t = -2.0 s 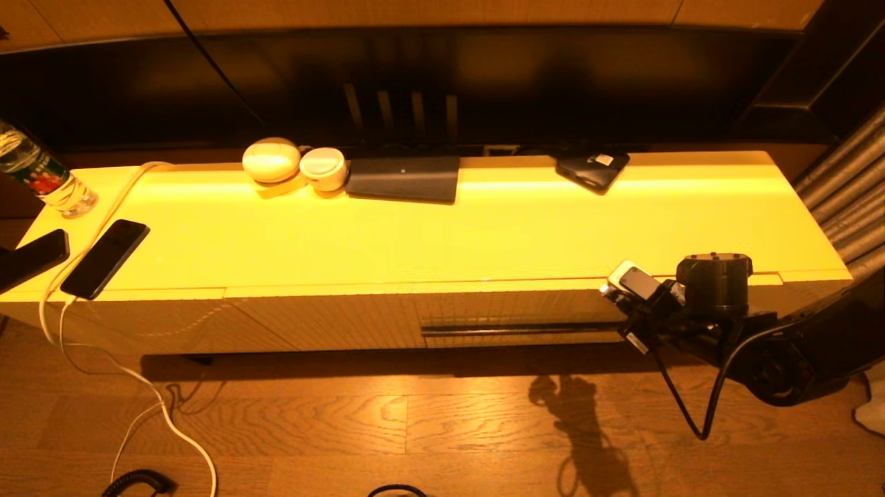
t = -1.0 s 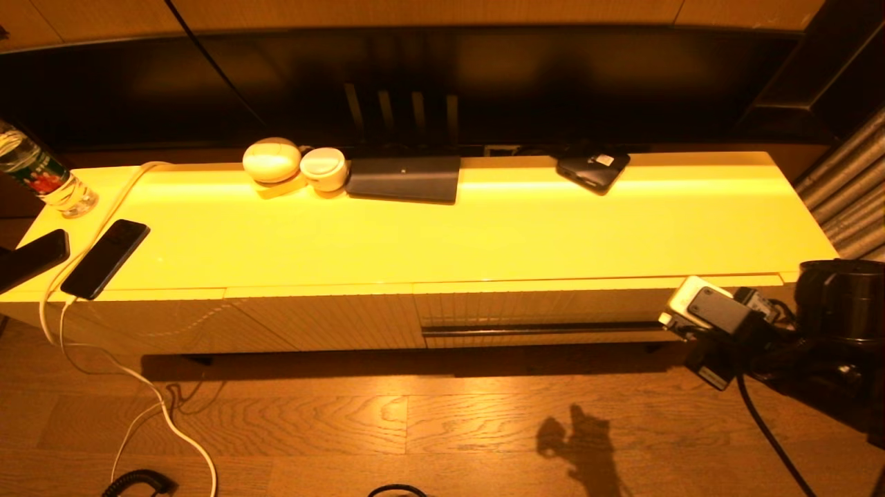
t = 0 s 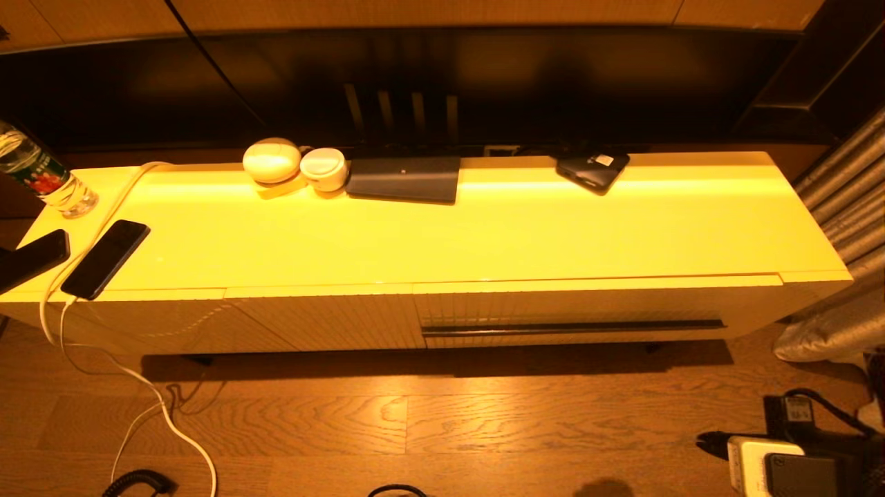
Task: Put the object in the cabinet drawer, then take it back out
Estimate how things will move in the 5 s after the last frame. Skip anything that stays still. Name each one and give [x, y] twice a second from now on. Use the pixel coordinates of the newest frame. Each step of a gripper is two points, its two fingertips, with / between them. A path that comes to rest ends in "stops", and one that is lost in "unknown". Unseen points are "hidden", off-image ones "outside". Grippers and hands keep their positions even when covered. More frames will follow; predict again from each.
robot's right gripper: [701, 439]/[701, 437] [636, 420]/[635, 418] [621, 389]/[621, 387] [619, 390]/[617, 362] [616, 402]/[610, 352] [617, 400]/[608, 345] [611, 387]/[604, 332] [609, 381]/[603, 326] [608, 376]/[602, 322] [611, 394]/[604, 338] [620, 428]/[608, 367]

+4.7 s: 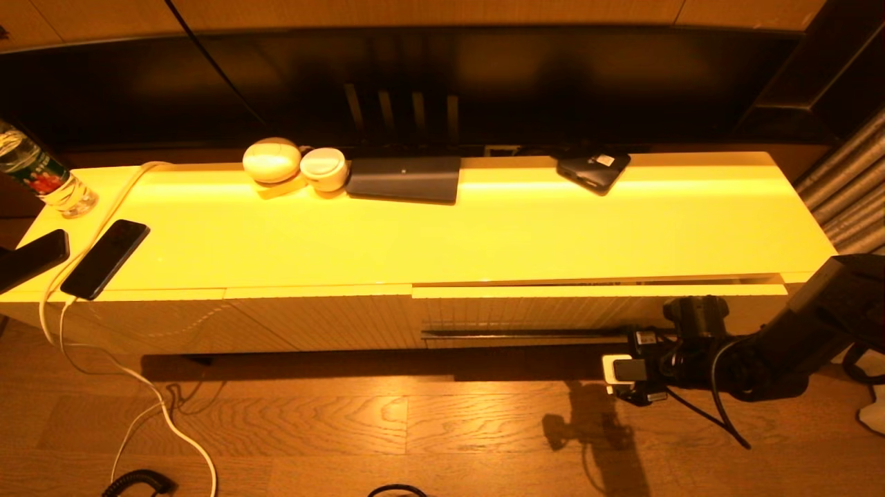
white cabinet drawer with dark handle: [588, 300] [591, 309] stops
robot's right gripper: [614, 406]/[606, 349] [624, 439]/[609, 377] [631, 422]/[616, 357] [681, 406]/[674, 362] [701, 386]/[702, 384] [636, 349]/[637, 349] [606, 328]/[607, 329] [602, 319]/[603, 320] [607, 315]/[609, 315] [605, 304]/[606, 304] [603, 293]/[604, 293]

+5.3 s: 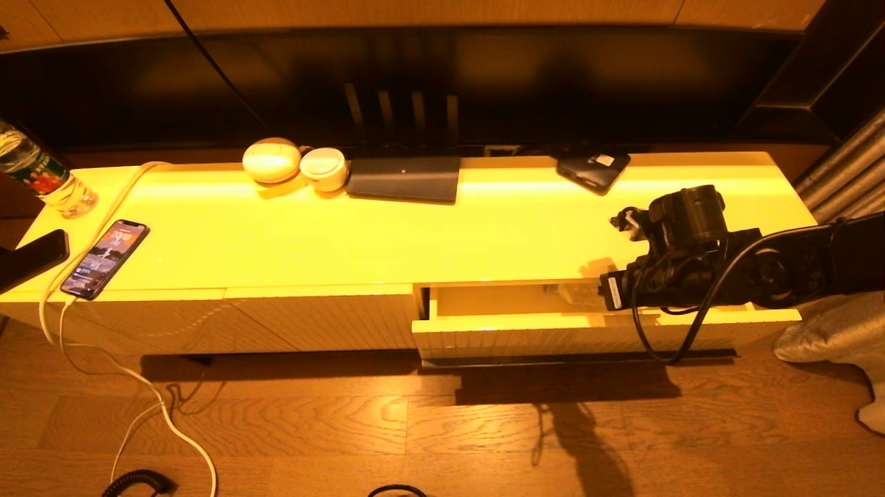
white cabinet drawer with dark handle: [592, 312] [592, 313] [593, 319] [597, 332] [601, 344] [605, 357] [608, 370] stops
clear plastic bottle with white label: [599, 287] [599, 288] [602, 295] [606, 316] [611, 345] [615, 369] [621, 389] stops
robot's right gripper: [601, 290]/[603, 290] [602, 303]/[603, 303] [613, 329]/[614, 329] [625, 358]/[626, 358] [634, 390]/[636, 390] [639, 413]/[640, 413] [650, 435]/[651, 434] [643, 420]/[644, 420] [648, 367]/[649, 366] [688, 371]/[689, 370] [707, 370]/[707, 369]

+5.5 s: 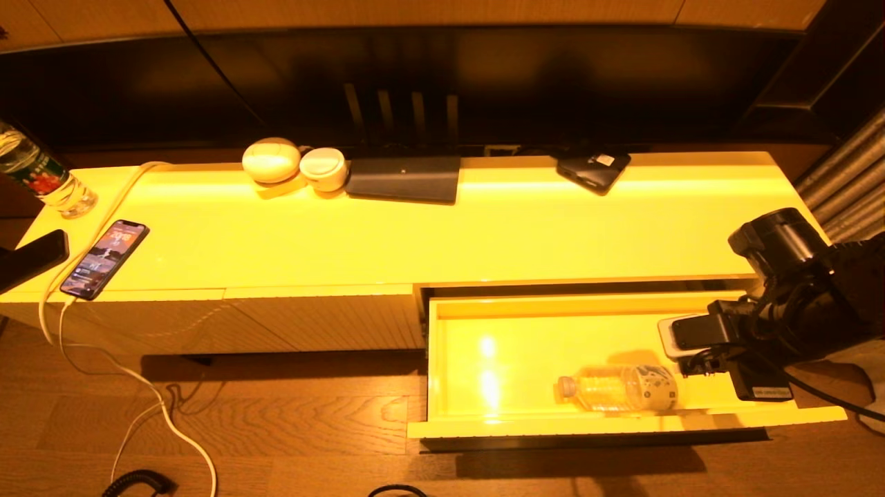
clear plastic bottle with white label: [621, 389] [621, 389] [621, 389] [621, 389] [621, 389] [620, 389] [618, 388] [615, 384] [609, 379] [607, 374] [606, 373]
robot's right gripper: [697, 368]/[697, 366] [655, 373]/[655, 371] [635, 361]/[632, 354] [641, 376]/[623, 335] [643, 385]/[618, 332] [640, 392]/[614, 335] [636, 396]/[609, 337] [627, 391]/[600, 331] [617, 390]/[592, 330] [615, 394]/[590, 335] [612, 397]/[586, 339]

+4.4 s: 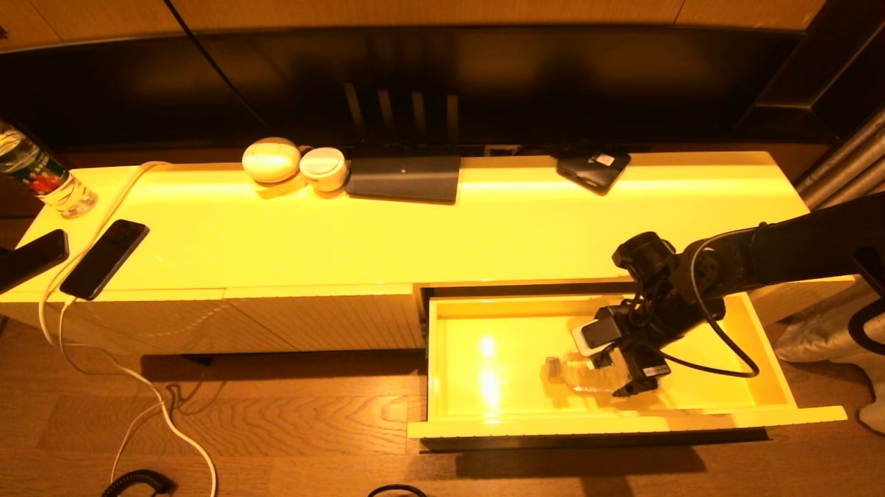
clear plastic bottle with white label: [607, 374] [606, 373] [606, 373] [604, 373] [605, 374] [605, 375] [615, 360] [628, 312] [640, 213] [643, 155] [632, 161]
robot's right gripper: [616, 394]/[590, 335] [613, 397]/[587, 338] [612, 400]/[586, 341] [613, 405]/[586, 346] [607, 395]/[590, 358] [605, 391]/[592, 363] [615, 381]/[603, 351] [624, 341]/[621, 306] [616, 207]/[641, 183] [623, 142]/[659, 137] [615, 148]/[649, 149]

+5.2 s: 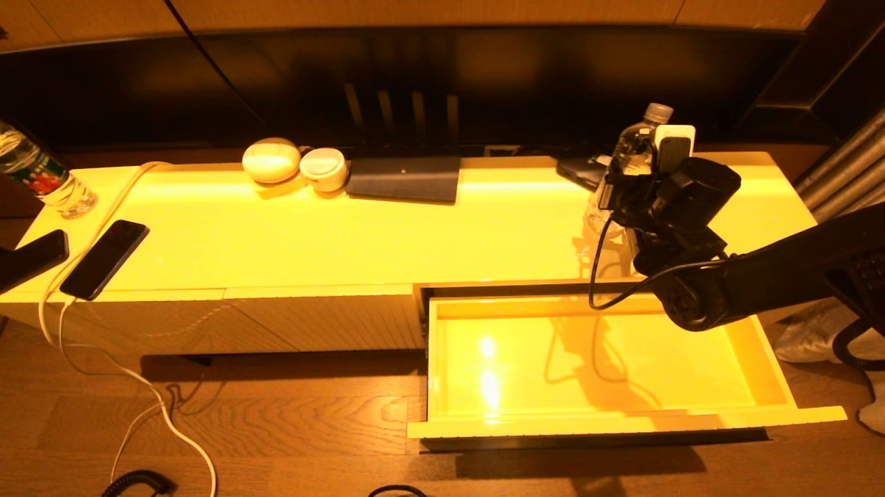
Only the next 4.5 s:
clear plastic bottle with white label: [628, 170] [635, 172] [636, 178] [637, 181] [642, 189] stops
robot's right gripper: [614, 159]/[647, 162] [624, 156]/[658, 158] [620, 172]/[655, 172] [616, 170]/[668, 170] [629, 141]/[700, 142] [681, 65]/[780, 64] [774, 49]/[842, 36] [742, 278]/[744, 277] [692, 468]/[692, 466] outside

